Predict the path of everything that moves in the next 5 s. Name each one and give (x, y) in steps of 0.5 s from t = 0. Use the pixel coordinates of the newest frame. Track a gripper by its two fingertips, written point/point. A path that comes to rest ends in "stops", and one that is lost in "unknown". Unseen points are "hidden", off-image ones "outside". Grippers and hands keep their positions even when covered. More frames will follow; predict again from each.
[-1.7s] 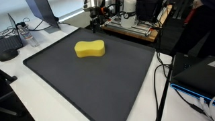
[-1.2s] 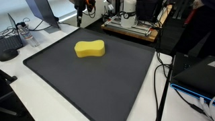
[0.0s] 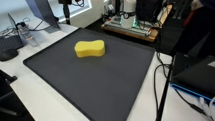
gripper: (69, 24)/(69, 25) (69, 30)/(72, 32) (71, 36)/(76, 40) (73, 38)/(80, 43) (78, 41)/(87, 47) (74, 41)/(82, 47) (74, 46)/(81, 52) (75, 50)/(81, 55) (77, 52)/(80, 54) (79, 52)/(80, 52) (80, 51)/(81, 51)

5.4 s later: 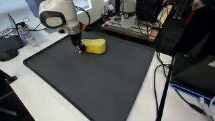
gripper: (81, 51)/(81, 51) (79, 49)/(82, 51) (74, 44)/(81, 49) (72, 38)/(79, 44) (70, 32)/(75, 37) (70, 31)/(73, 34) (73, 32)/(74, 34) (75, 33)/(75, 34) (73, 33)/(70, 34) (78, 30)/(74, 33) (88, 30)/(83, 33)

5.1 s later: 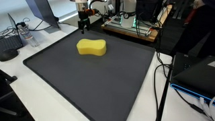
gripper: (89, 31)/(84, 34) (92, 33)/(87, 35) (94, 33)/(89, 34) (99, 33)/(95, 34) (102, 32)/(101, 35) (102, 31)/(104, 36) (102, 32)/(104, 36) (105, 31)/(109, 36) (103, 31)/(107, 37) (105, 33)/(107, 38) (109, 34)/(109, 38)

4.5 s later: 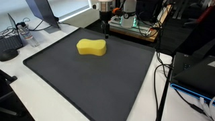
gripper: (105, 33)/(107, 38) (109, 35)/(109, 38) (109, 35)/(108, 37) (108, 36)/(103, 37) (100, 36)/(91, 35) (96, 35)/(84, 33) (96, 35)/(84, 32) (90, 33)/(76, 30) (84, 30)/(69, 27) (81, 26)/(66, 24) (81, 21)/(67, 21)

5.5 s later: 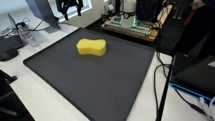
gripper: (79, 16)/(67, 20) (73, 18)/(66, 25) (65, 21)/(60, 29) (68, 32)/(65, 41) (79, 40)/(78, 50) (88, 41)/(86, 53) (93, 40)/(90, 50) (99, 38)/(96, 47) (99, 38)/(97, 47) (99, 39)/(98, 48) (99, 42)/(98, 49)

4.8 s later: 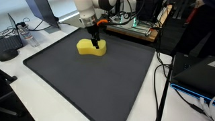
gripper: (99, 41)/(98, 48) (99, 42)/(98, 48) (99, 43)/(99, 50) (100, 45)/(100, 52) (100, 46)/(100, 50) (101, 48)/(100, 49) (101, 49)/(101, 50) (101, 49)/(101, 49) stops

